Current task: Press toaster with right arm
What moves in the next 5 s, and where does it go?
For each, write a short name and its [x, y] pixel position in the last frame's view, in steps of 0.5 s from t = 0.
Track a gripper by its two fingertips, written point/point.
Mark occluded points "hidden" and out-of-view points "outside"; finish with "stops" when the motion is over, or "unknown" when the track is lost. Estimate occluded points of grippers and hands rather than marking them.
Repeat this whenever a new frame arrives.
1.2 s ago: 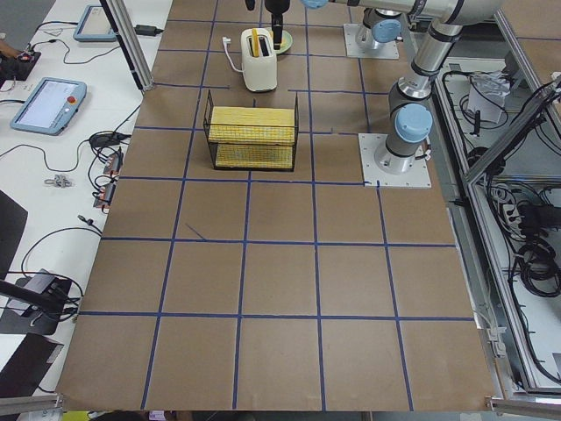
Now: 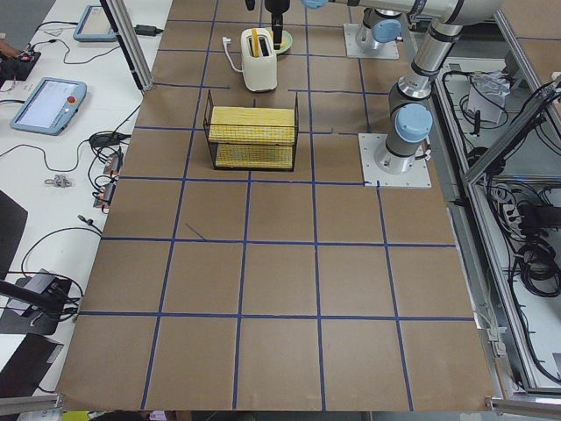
left gripper: [249, 10]/[252, 10] [249, 10]/[252, 10] [249, 10]/[252, 10] [249, 10]/[252, 10] [249, 10]/[252, 10] [249, 10]/[252, 10] [249, 13]/[251, 13] [248, 19]/[250, 19] [249, 25]/[250, 25] [251, 29]/[252, 29] [251, 32]/[253, 32]

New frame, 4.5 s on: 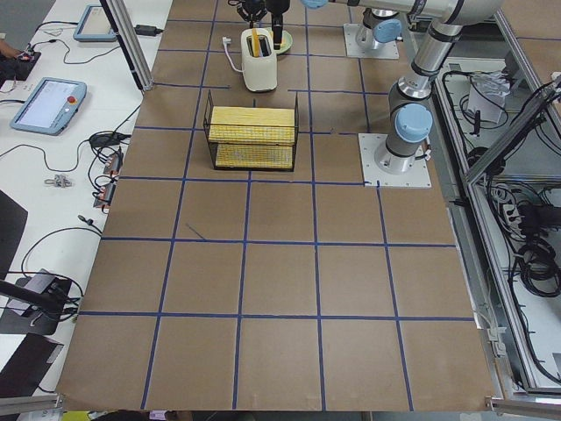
left gripper: [251, 29]/[252, 29] [251, 32]/[253, 32] [252, 35]/[253, 35] [252, 38]/[254, 38] [252, 40]/[254, 40] [252, 41]/[254, 41] [252, 37]/[253, 37] [251, 32]/[253, 32] [250, 23]/[252, 23] [249, 13]/[252, 13] [249, 10]/[252, 10]

